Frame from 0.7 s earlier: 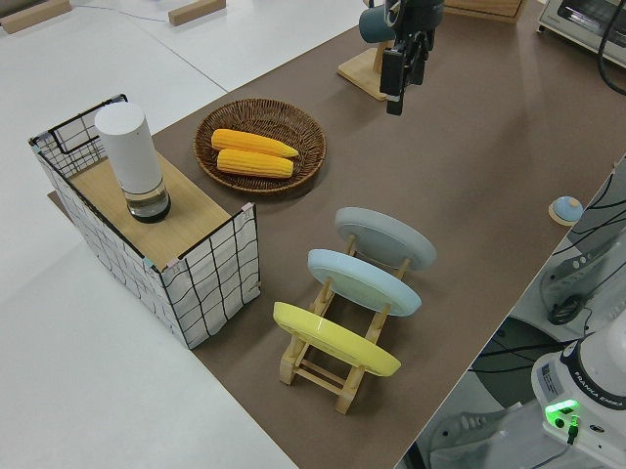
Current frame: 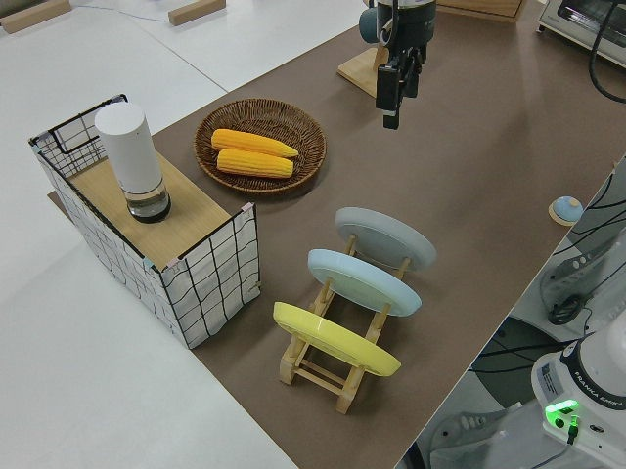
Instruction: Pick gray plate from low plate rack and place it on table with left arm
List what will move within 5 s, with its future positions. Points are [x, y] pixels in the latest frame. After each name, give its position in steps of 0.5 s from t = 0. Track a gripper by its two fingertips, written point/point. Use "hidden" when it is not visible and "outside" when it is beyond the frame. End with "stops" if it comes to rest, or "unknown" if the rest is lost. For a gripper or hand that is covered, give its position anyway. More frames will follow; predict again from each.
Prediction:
gray plate: [385, 239] [385, 239] [385, 239] [385, 239] [385, 239] [385, 239] [385, 238] [388, 228] [404, 192] [417, 165] [420, 173]
black robot gripper: [390, 127]/[410, 96] [385, 137]/[402, 107] [379, 153]/[397, 127] [372, 180]/[394, 158] [364, 207]/[392, 189] [363, 225]/[384, 212] [369, 229]/[374, 223] [372, 219]/[377, 213] [389, 188]/[394, 181] [404, 165]/[408, 158] [411, 177]/[413, 170]

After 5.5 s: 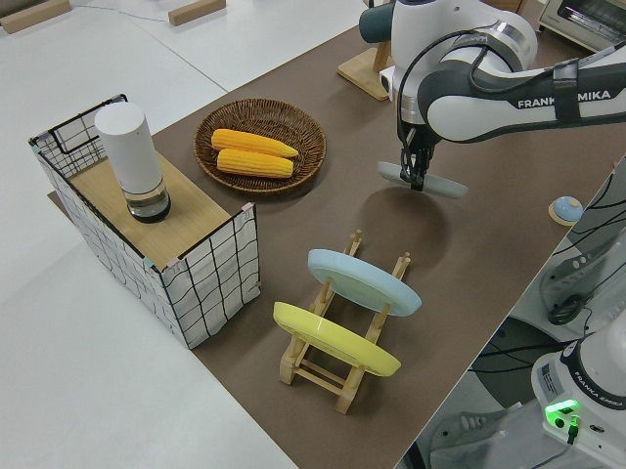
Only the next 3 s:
gray plate: [423, 181] [425, 191] stops
black robot gripper: [417, 189]/[419, 182] [423, 201]/[421, 195] [417, 191]/[420, 177] [405, 170]/[418, 144] [398, 151]/[417, 117] [400, 137]/[424, 105] [403, 123]/[430, 93]

